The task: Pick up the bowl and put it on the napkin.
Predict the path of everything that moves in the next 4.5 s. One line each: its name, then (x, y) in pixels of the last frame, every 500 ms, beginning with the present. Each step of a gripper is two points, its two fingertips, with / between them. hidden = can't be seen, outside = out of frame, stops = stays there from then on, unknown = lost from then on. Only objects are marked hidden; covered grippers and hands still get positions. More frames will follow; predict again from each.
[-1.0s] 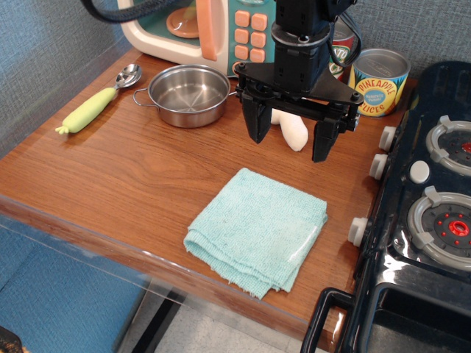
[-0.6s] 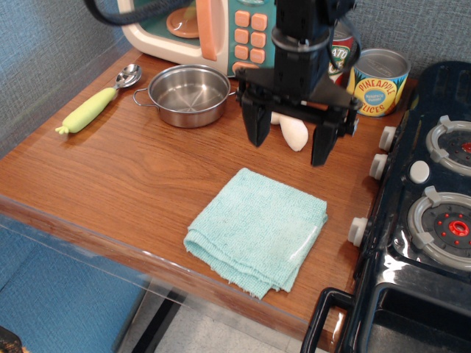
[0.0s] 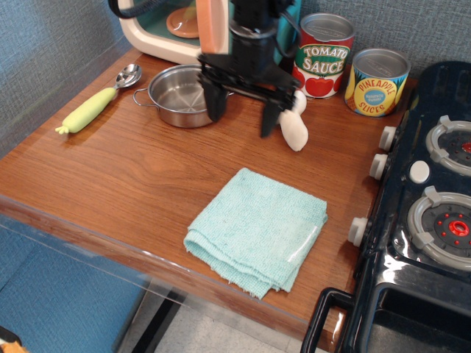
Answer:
small steel pot: (189, 96) (187, 97) (176, 101) (164, 106) (176, 115) (200, 132) (249, 181) (258, 212) (249, 223) (255, 225)
black robot gripper: (216, 121)/(266, 137) (193, 93)/(236, 110) (193, 103)/(221, 115) (192, 113)/(206, 121) (208, 119)/(219, 127) (235, 134)/(245, 143) (285, 190)/(297, 200) (294, 225)/(308, 236) (284, 243)/(302, 253) (272, 220)/(323, 241)

